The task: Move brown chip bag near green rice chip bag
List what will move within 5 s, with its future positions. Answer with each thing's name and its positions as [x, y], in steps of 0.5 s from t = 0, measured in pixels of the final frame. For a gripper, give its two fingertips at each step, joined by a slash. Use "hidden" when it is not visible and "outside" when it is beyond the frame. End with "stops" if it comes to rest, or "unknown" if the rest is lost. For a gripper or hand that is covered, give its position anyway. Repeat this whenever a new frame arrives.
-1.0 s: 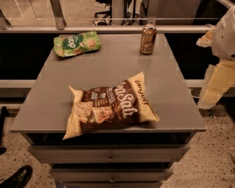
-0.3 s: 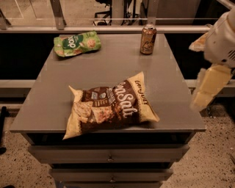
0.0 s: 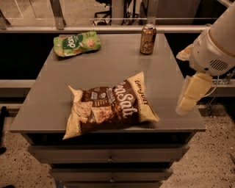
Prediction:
brown chip bag: [111, 107] [111, 107] [111, 107] [110, 108] [107, 109] [113, 102] [114, 99] [108, 89] [103, 74] [93, 62] [85, 57]
robot gripper: [180, 113]/[177, 57] [159, 118]/[161, 67] [141, 120]/[148, 75] [130, 116]/[138, 81] [127, 107]/[131, 88] [134, 95]/[136, 86] [136, 90]/[137, 84] [128, 80]/[129, 74] [119, 64]/[120, 59] [107, 51]/[107, 46] [98, 46]/[99, 41]

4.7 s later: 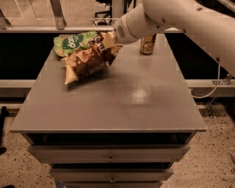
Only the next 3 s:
brown chip bag: [90, 58] [83, 56] [79, 55] [78, 57] stops
robot gripper: [102, 47]/[103, 43] [96, 45]/[97, 41] [92, 47]/[93, 41] [81, 54]/[89, 40] [83, 60]/[93, 42] [90, 66]/[101, 46] [98, 71]/[109, 50]

